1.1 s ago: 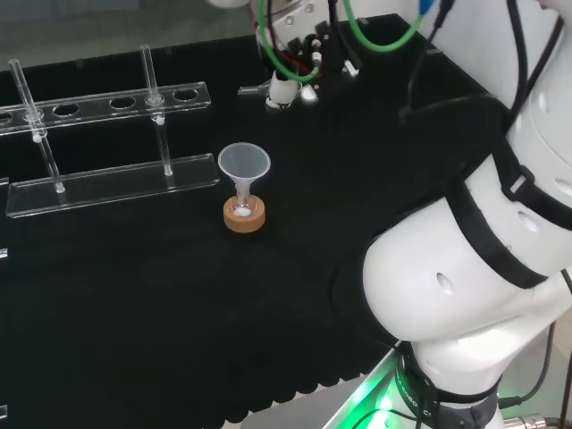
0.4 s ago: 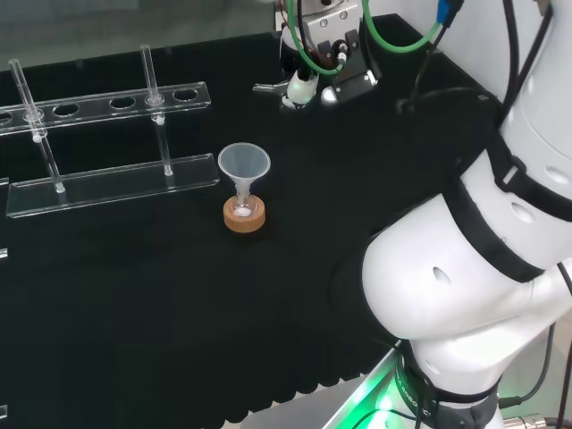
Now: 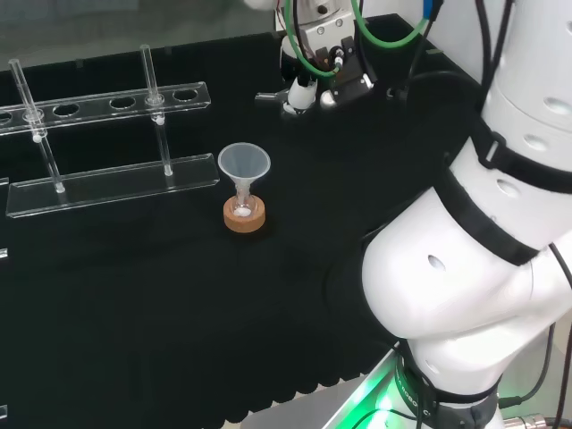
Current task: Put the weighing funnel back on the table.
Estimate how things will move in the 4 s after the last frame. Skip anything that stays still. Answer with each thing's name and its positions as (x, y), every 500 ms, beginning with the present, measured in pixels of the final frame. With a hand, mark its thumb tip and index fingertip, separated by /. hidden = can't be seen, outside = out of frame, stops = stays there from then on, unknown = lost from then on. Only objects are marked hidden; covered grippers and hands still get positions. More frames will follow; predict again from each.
clear glass weighing funnel: (279, 97) (278, 114) (277, 132) (276, 146) (274, 156) stops
robot hand: (292, 110)/(289, 92) (290, 122)/(287, 106) (287, 140)/(284, 124) (284, 153)/(281, 138) (280, 162)/(277, 147) (281, 163)/(278, 149) (282, 164)/(277, 149) (280, 160)/(270, 135) (279, 142)/(266, 106)

